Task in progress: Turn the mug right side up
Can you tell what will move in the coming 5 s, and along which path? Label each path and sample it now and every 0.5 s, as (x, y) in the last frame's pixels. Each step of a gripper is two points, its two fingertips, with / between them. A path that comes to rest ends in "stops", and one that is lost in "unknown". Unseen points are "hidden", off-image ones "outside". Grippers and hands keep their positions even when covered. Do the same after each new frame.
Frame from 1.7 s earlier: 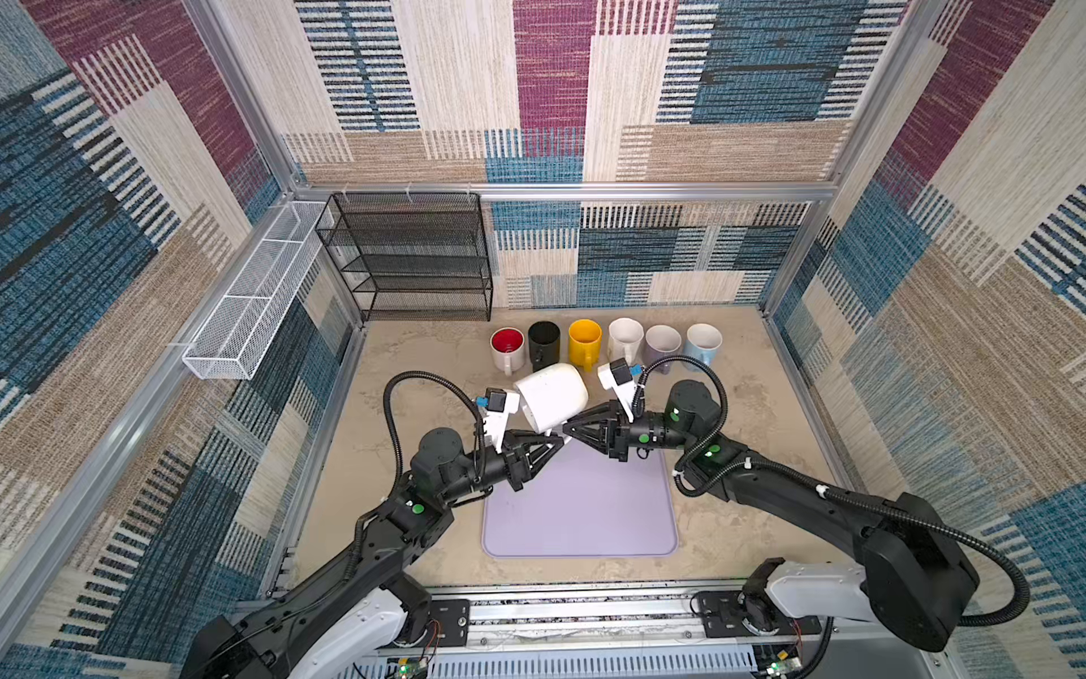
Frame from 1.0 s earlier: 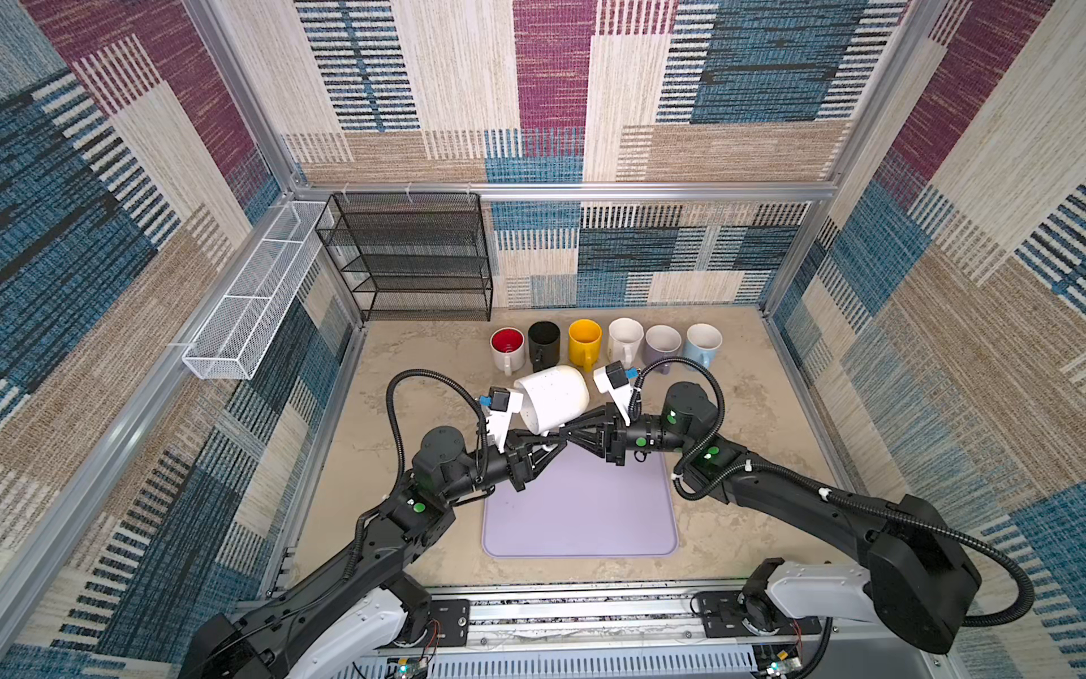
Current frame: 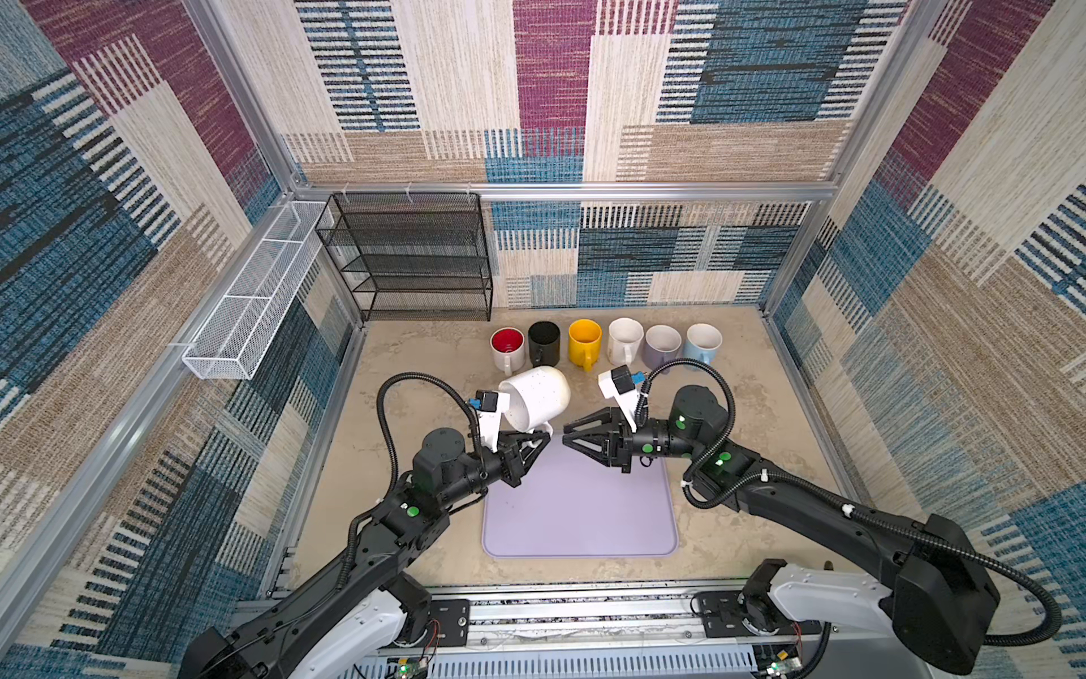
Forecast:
white mug: (535, 399) (523, 399) (492, 387) (472, 367) (464, 352) stops
robot's left gripper: (545, 435)/(549, 437) (533, 435)/(537, 436) (499, 425)/(504, 425) (470, 401)/(476, 400) (459, 387)/(465, 386) (463, 381)/(468, 381) (465, 380)/(470, 380) (468, 380)/(473, 380) (467, 380)/(474, 379) (466, 378)/(478, 377) (456, 369)/(475, 368)
robot's right gripper: (564, 438)/(565, 428) (589, 411)/(593, 404) (596, 408)/(602, 403) (600, 417)/(607, 412) (606, 436)/(614, 431) stops

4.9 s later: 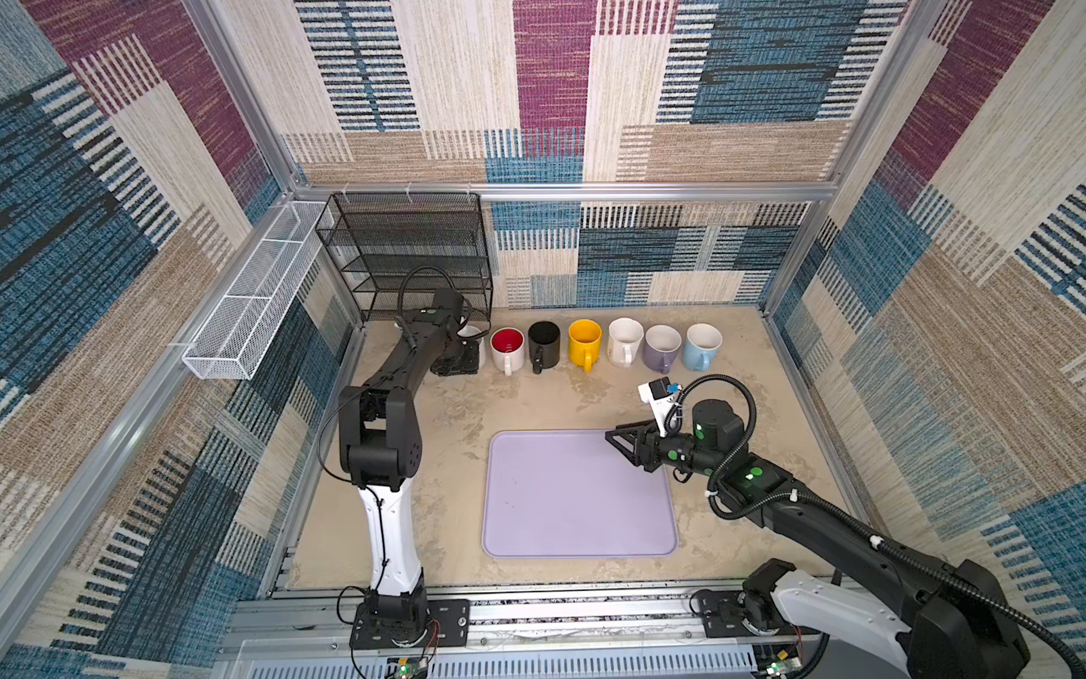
robot's left gripper: (458, 371)/(476, 370) (443, 363)/(471, 362) (426, 371)/(460, 370) (420, 389)/(454, 387) (418, 395)/(456, 392) (409, 396)/(454, 391) (399, 409)/(442, 405) (402, 419)/(444, 414) (403, 415)/(444, 410) (407, 406)/(448, 403) (415, 407)/(455, 406)
robot's right gripper: (606, 435)/(616, 430) (608, 432)/(626, 425) (610, 430)/(635, 422) (622, 418)/(654, 415) (662, 390)/(696, 397) (705, 379)/(744, 390) (714, 373)/(755, 383) (718, 388)/(761, 397) (720, 392)/(762, 402) (709, 396)/(752, 401) (699, 395)/(741, 396)

